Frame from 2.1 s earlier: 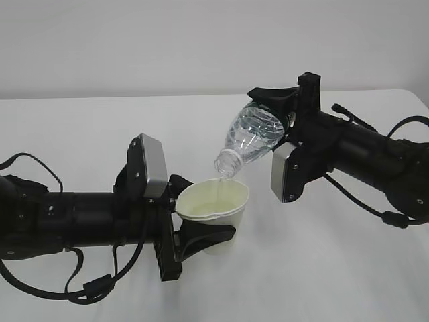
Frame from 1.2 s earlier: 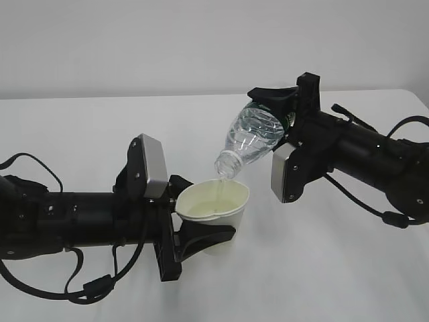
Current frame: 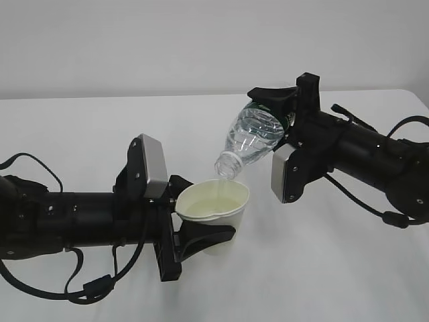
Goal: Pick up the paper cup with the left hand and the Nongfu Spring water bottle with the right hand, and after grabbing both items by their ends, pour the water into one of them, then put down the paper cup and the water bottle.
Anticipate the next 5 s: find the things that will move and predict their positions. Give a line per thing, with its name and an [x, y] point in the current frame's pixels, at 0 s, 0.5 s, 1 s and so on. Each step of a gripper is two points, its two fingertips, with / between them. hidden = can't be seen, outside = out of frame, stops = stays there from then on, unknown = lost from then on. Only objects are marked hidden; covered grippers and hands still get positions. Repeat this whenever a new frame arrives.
clear plastic water bottle: [259, 129] [259, 129] [259, 129] [259, 129] [259, 129] [259, 129] [259, 128] [259, 126] [260, 123] [263, 117] [267, 109]
robot's right gripper: [253, 117]/[254, 93] [253, 117]/[254, 93] [253, 117]/[254, 93] [253, 117]/[254, 93] [253, 117]/[254, 93] [254, 116]/[254, 92] [254, 116]/[254, 92] [252, 117]/[254, 92] [251, 118]/[255, 91] [252, 116]/[260, 88] [253, 113]/[265, 86]

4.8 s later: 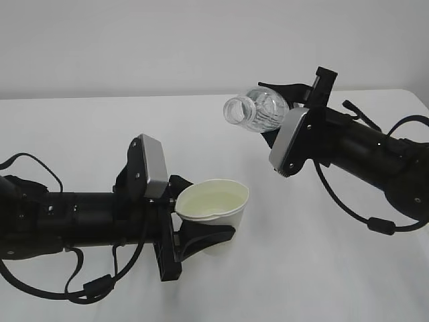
clear plastic water bottle: [265, 111] [272, 103] [277, 97] [282, 91] [290, 87] [299, 83] [309, 79] [322, 74] [332, 71] [346, 70] [353, 70]
robot's right gripper: [252, 114]/[263, 87] [254, 111]/[268, 85] [256, 108]/[272, 84] [260, 103]/[278, 82] [264, 99]/[284, 80] [275, 104]/[297, 88] [282, 99]/[305, 87] [295, 94]/[319, 84] [306, 91]/[331, 83] [322, 90]/[348, 82] [331, 89]/[358, 82]

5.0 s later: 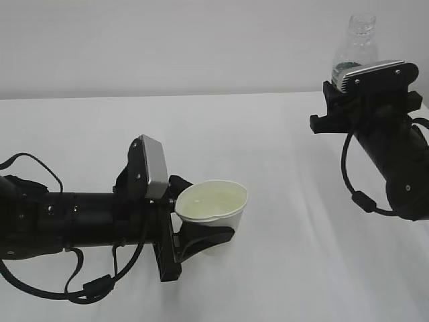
white paper cup: [212, 215] [212, 215] [212, 215] [212, 215] [212, 214] [209, 206] [201, 182] [188, 161] [165, 146] [133, 134] [102, 124]
clear plastic water bottle: [353, 70] [365, 68] [355, 80] [346, 94] [340, 109] stops
robot's left gripper: [220, 203]/[230, 230] [220, 203]/[229, 230] [220, 204]/[229, 230] [220, 204]/[229, 230] [219, 204]/[229, 230] [216, 195]/[227, 219] [205, 173]/[219, 192] [189, 152]/[207, 167] [165, 139]/[183, 151] [132, 129]/[151, 138] [100, 122]/[120, 129]
robot's right gripper: [331, 89]/[358, 82] [338, 88]/[365, 84] [326, 101]/[351, 97] [318, 113]/[342, 108] [313, 125]/[336, 120] stops

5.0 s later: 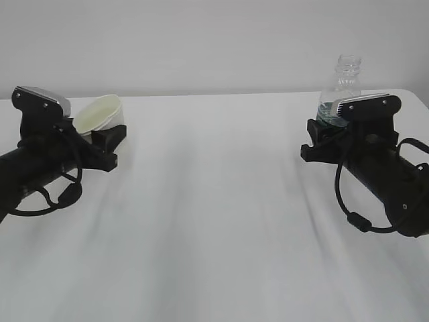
white paper cup: [104, 125] [81, 120] [64, 117] [47, 116] [40, 120] [40, 127] [45, 143] [49, 149] [49, 149] [50, 150] [51, 153]
robot's left gripper: [102, 123]/[123, 130] [79, 118]/[101, 124] [58, 115]/[81, 120] [41, 115]/[65, 119] [34, 120]/[57, 123] [34, 125]/[57, 127] [42, 145]/[64, 146] [44, 148]/[66, 149] [44, 148]/[66, 150] [44, 149]/[66, 150] [43, 148]/[70, 151]

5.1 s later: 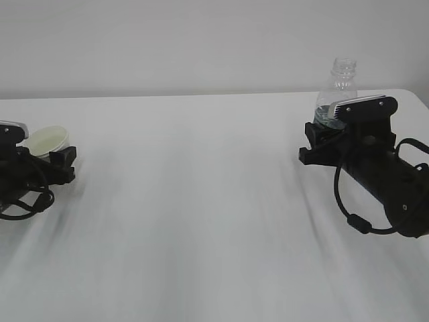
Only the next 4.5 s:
clear plastic water bottle: [335, 113] [335, 113] [335, 113] [335, 113] [335, 113] [335, 113] [335, 113] [333, 124] [332, 130] [331, 134]
robot's left gripper: [42, 148]/[71, 151] [41, 150]/[72, 153] [36, 157]/[68, 160] [26, 162]/[59, 165] [29, 168]/[63, 172] [64, 165]/[97, 172] [57, 137]/[91, 143] [48, 136]/[84, 140] stops
robot's right gripper: [309, 129]/[332, 124] [309, 129]/[332, 124] [309, 129]/[332, 124] [309, 129]/[332, 124] [309, 129]/[332, 124] [309, 129]/[332, 124] [309, 129]/[332, 124] [308, 141]/[330, 136] [308, 143]/[330, 138] [307, 149]/[329, 144]

